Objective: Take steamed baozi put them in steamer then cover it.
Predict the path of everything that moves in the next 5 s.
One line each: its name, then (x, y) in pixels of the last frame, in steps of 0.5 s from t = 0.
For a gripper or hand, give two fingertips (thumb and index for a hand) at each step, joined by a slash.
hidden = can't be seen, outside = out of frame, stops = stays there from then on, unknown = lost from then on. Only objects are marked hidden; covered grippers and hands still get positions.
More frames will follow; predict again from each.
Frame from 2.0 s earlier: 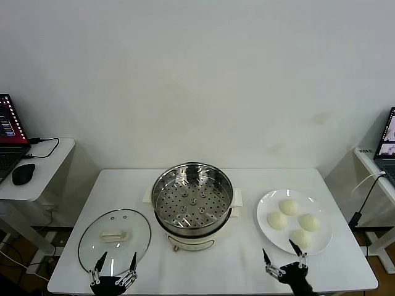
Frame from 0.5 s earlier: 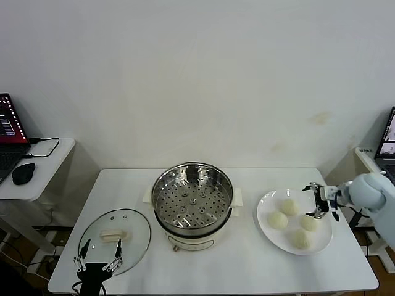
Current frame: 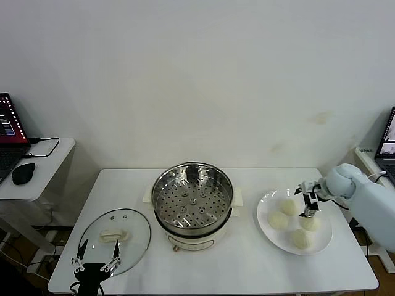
white baozi: (289, 207) (289, 207) (289, 207) (268, 189) (246, 171) (225, 153) (195, 171) (189, 181) stops
human hand: outside outside outside outside outside (12, 169)/(24, 159) (15, 169)/(28, 162) (13, 169)/(25, 162) (11, 170)/(22, 163) (10, 167)/(22, 159) (2, 169)/(7, 163)
robot's left gripper: (88, 239)/(118, 239) (88, 241)/(118, 241) (88, 241)/(118, 241) (89, 239)/(119, 239) (91, 240)/(121, 239) (91, 238)/(121, 237) (90, 235)/(120, 234) (90, 234)/(119, 233) (91, 233)/(121, 232) (90, 230)/(120, 229) (91, 228)/(121, 227)
robot's right gripper: (295, 196)/(299, 217) (292, 197)/(295, 216) (290, 201)/(292, 214) (296, 188)/(298, 201) (266, 152)/(269, 166) (207, 151)/(214, 164) (184, 171)/(196, 180) (185, 179)/(198, 184) (182, 176)/(202, 182) (202, 156)/(219, 172) (261, 170)/(271, 193)

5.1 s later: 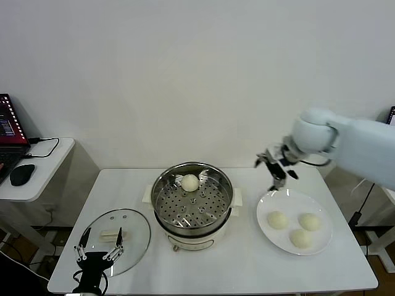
white baozi: (277, 220) (277, 220) (277, 220) (277, 220) (277, 218) (275, 206) (253, 174) (204, 171) (176, 189) (171, 198) (172, 200)
human hand: (0, 170)/(3, 165) (0, 164)/(6, 159) outside (9, 160)/(23, 153) (14, 170)/(30, 162) stops
robot's right gripper: (269, 176)/(279, 199) (285, 195)/(292, 217) (281, 206)/(288, 227) (276, 211)/(282, 231) (277, 213)/(281, 228) (278, 196)/(282, 210) (245, 159)/(246, 175) (193, 167)/(193, 182) (172, 185)/(173, 200) (173, 187)/(174, 208) (201, 174)/(206, 197)

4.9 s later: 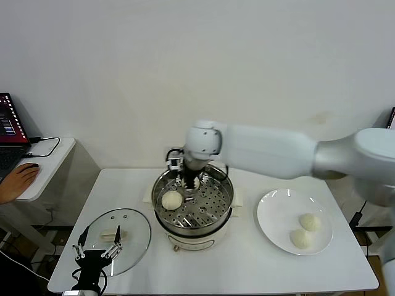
white baozi: (301, 239) (301, 239) (301, 239) (301, 239) (301, 239) (299, 228) (297, 218) (276, 188) (230, 172) (200, 192) (195, 208)
robot's left gripper: (89, 226)/(120, 225) (91, 227)/(121, 226) (91, 229)/(121, 229) (91, 231)/(121, 230) (91, 231)/(121, 231) (91, 232)/(120, 231) (90, 230)/(120, 230) (90, 228)/(120, 227) (86, 229)/(117, 228) (82, 229)/(113, 227) (81, 230)/(112, 228)
robot's right gripper: (191, 177)/(195, 200) (249, 178)/(259, 201) (291, 200)/(300, 224) (302, 221)/(311, 244) (302, 228)/(310, 250) (302, 231)/(308, 248) (300, 219)/(304, 234) (275, 168)/(278, 183) (216, 164)/(223, 179) (189, 192)/(202, 203) (186, 209)/(202, 216)

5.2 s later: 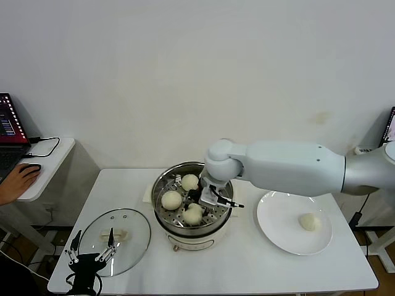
white baozi: (309, 222) (309, 222) (309, 222) (309, 222) (309, 222) (309, 222) (311, 221) (313, 213) (284, 184) (239, 175) (212, 184)
robot's right gripper: (186, 211)/(204, 218) (191, 187)/(212, 200) (245, 167)/(257, 190) (292, 189)/(300, 212) (313, 207)/(320, 229) (311, 211)/(317, 232) (309, 214)/(314, 230) (313, 207)/(317, 222) (283, 170)/(286, 186) (231, 167)/(232, 183) (210, 181)/(212, 196)

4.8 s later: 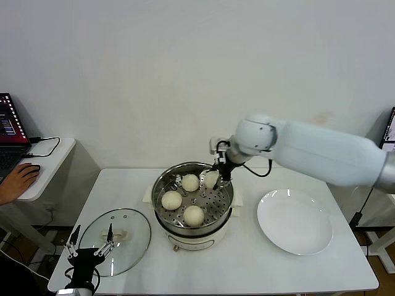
white baozi: (213, 179) (210, 191) stops
robot's left gripper: (81, 225)/(111, 223) (78, 224)/(109, 222) (77, 224)/(108, 222) (81, 225)/(111, 223) (86, 228)/(116, 226) (78, 223)/(108, 226) (78, 228)/(97, 241) (97, 228)/(107, 243) (105, 219)/(112, 234) (107, 211)/(115, 225) (112, 214)/(115, 220)
robot's right gripper: (213, 174)/(214, 190) (211, 185)/(212, 200) (209, 174)/(210, 197) (210, 158)/(205, 182) (228, 146)/(210, 165) (289, 185)/(264, 192) (330, 212)/(302, 213) (341, 227)/(312, 226) (341, 235)/(312, 233) (335, 237)/(307, 237) (334, 238)/(306, 238)

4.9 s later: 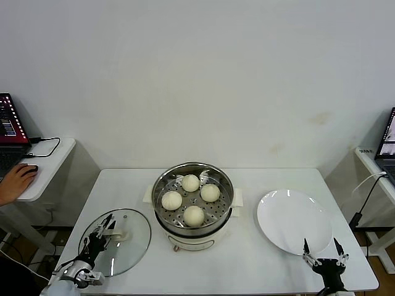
glass lid with cream handle: (115, 242) (111, 241) (96, 220) (94, 200) (130, 194) (165, 192) (183, 193) (192, 195) stops
robot's left gripper: (112, 213)/(116, 221) (109, 216)/(110, 217) (92, 198)/(93, 200) (90, 169)/(91, 170) (126, 163)/(127, 165) (164, 160)/(165, 162) (187, 161)/(187, 163) (194, 163)/(194, 165) (195, 166)/(195, 168) (193, 164)/(193, 171) (185, 167)/(189, 186)
robot's right gripper: (334, 238)/(306, 238) (331, 237)/(303, 237) (322, 234)/(295, 235) (318, 234)/(291, 236) (317, 235)/(290, 237) (314, 235)/(287, 237) (309, 236)/(283, 239) (308, 237)/(282, 240) (307, 238)/(281, 241) (305, 238)/(280, 241) (302, 239)/(277, 242)

